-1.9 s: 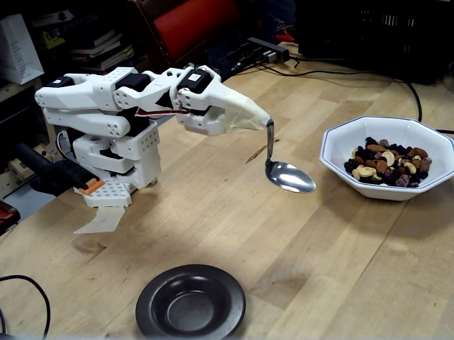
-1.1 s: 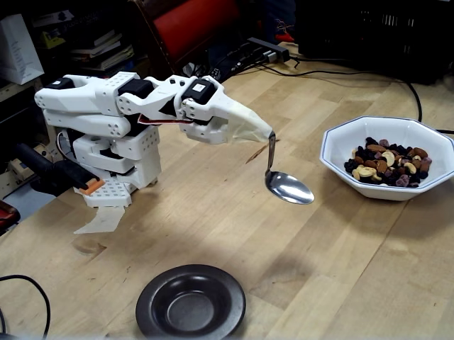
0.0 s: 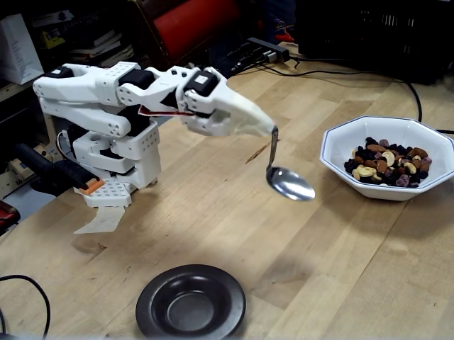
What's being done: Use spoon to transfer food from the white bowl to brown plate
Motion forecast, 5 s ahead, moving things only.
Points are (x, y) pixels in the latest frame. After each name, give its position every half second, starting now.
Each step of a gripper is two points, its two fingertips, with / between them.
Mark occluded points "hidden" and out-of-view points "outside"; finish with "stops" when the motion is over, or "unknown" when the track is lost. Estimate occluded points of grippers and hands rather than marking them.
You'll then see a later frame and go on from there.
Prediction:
bent metal spoon: (286, 175) (301, 169) (302, 181) (309, 167) (323, 165) (337, 138) (343, 127) (336, 144) (335, 140) (336, 146) (350, 143)
gripper: (270, 117)/(269, 116) (280, 110)/(279, 109) (284, 118)/(284, 117) (290, 94)/(289, 93) (309, 107)/(309, 106) (327, 77)/(326, 76) (328, 70)/(328, 69) (332, 90)/(332, 89) (331, 86)/(331, 85) (331, 98)/(332, 97) (351, 91)/(351, 89)

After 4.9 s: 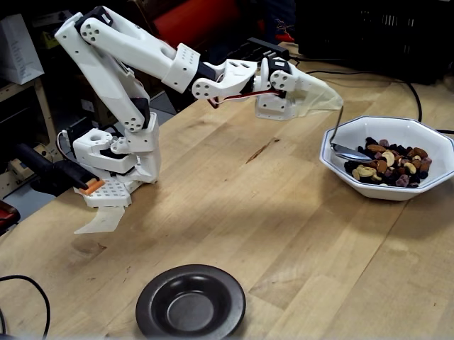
bent metal spoon: (345, 146) (370, 132) (372, 141) (375, 150) (373, 156) (368, 162) (367, 169) (367, 169) (366, 165) (365, 157) (362, 152)
pale cashew: (366, 171) (366, 171) (366, 171) (366, 171) (366, 171) (366, 171) (366, 171) (366, 171) (364, 168) (362, 161) (365, 159)
dark raisins: (376, 180) (376, 180) (376, 180) (376, 180) (376, 180) (376, 180) (376, 180) (376, 180) (376, 180) hidden (379, 160)
gripper: (345, 93)/(345, 92) (367, 78)/(367, 77) (375, 85)/(375, 84) (375, 98)/(375, 97) (375, 99)/(375, 98) (368, 115)/(368, 113) (368, 127)/(368, 126) (369, 123)/(369, 122) (369, 123)/(369, 122) (359, 102)/(359, 101) (358, 101)/(358, 99)

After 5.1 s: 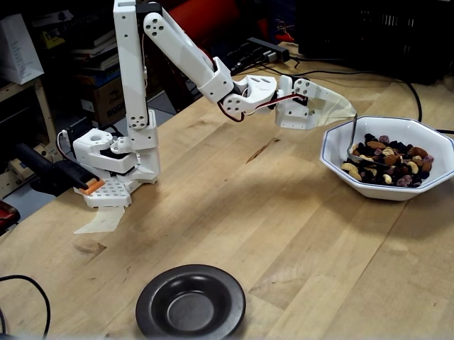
bent metal spoon: (362, 152) (365, 145) (375, 142) (381, 143) (386, 131) (391, 160) (389, 191) (374, 224) (346, 259) (294, 297) (253, 311)
pale cashew: (365, 159) (368, 147) (378, 144) (385, 145) (389, 133) (395, 167) (390, 199) (373, 233) (345, 269) (294, 310) (253, 326)
dark raisins: (379, 160) (381, 151) (391, 149) (399, 152) (403, 139) (412, 172) (408, 205) (391, 241) (362, 281) (305, 322) (260, 338)
gripper: (358, 100)/(358, 99) (359, 93)/(359, 92) (369, 87)/(369, 86) (374, 99)/(375, 98) (374, 84)/(374, 83) (377, 105)/(377, 104) (371, 132)/(371, 131) (352, 164)/(352, 163) (328, 190)/(327, 189) (272, 230)/(271, 229) (213, 258)/(212, 257)

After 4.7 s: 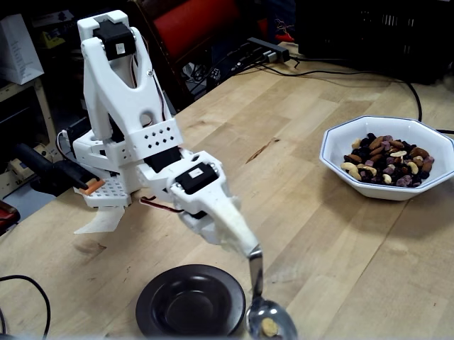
bent metal spoon: (268, 312) (242, 311) (216, 309) (197, 296) (183, 278) (178, 272) (178, 272) (178, 276) (179, 290) (175, 290) (163, 292)
pale cashew: (269, 327) (243, 325) (216, 323) (197, 309) (183, 288) (181, 282) (184, 282) (184, 285) (185, 298) (180, 299) (169, 302)
dark raisins: (276, 339) (249, 337) (222, 336) (202, 323) (189, 303) (183, 298) (184, 298) (184, 302) (184, 315) (178, 316) (166, 320)
gripper: (246, 243)/(245, 242) (201, 270)/(200, 269) (189, 245)/(188, 244) (181, 236)/(180, 235) (169, 207)/(168, 206) (167, 199)/(166, 198) (167, 200)/(166, 199) (167, 202)/(167, 201) (172, 223)/(171, 222) stops

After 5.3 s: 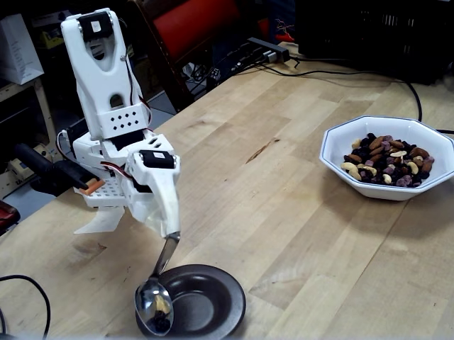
bent metal spoon: (157, 293) (154, 295) (150, 298) (148, 299) (142, 296) (163, 293) (183, 296) (203, 290) (239, 270) (292, 234) (318, 210)
pale cashew: (162, 305) (159, 308) (156, 311) (155, 312) (170, 317) (212, 307) (212, 307) hidden hidden (212, 307) (212, 307)
dark raisins: (161, 322) (176, 312) (191, 303) (199, 297) (199, 297) (199, 297) (199, 297) hidden hidden (199, 297) (199, 297)
gripper: (170, 229)/(170, 228) (170, 241)/(171, 240) (170, 241)/(171, 240) (170, 241)/(171, 240) (170, 240)/(171, 239) (198, 229)/(199, 228) (204, 228)/(204, 227) (208, 223)/(207, 222) (232, 203)/(232, 202) (281, 170)/(281, 168) (300, 150)/(300, 149)

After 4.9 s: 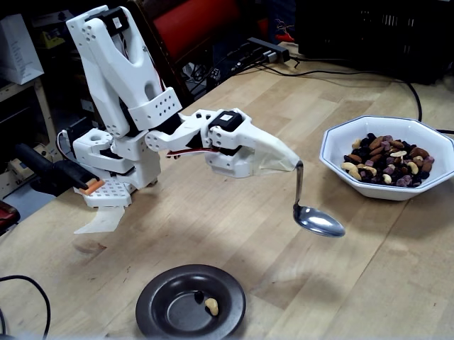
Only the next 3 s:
bent metal spoon: (314, 212) (335, 202) (336, 183) (308, 176) (286, 159) (283, 167) (283, 167)
gripper: (298, 152)/(298, 150) (319, 130)/(319, 129) (317, 113)/(316, 112) (289, 115)/(289, 114) (261, 95)/(261, 94) (262, 107)/(261, 106) (262, 107)/(261, 106)

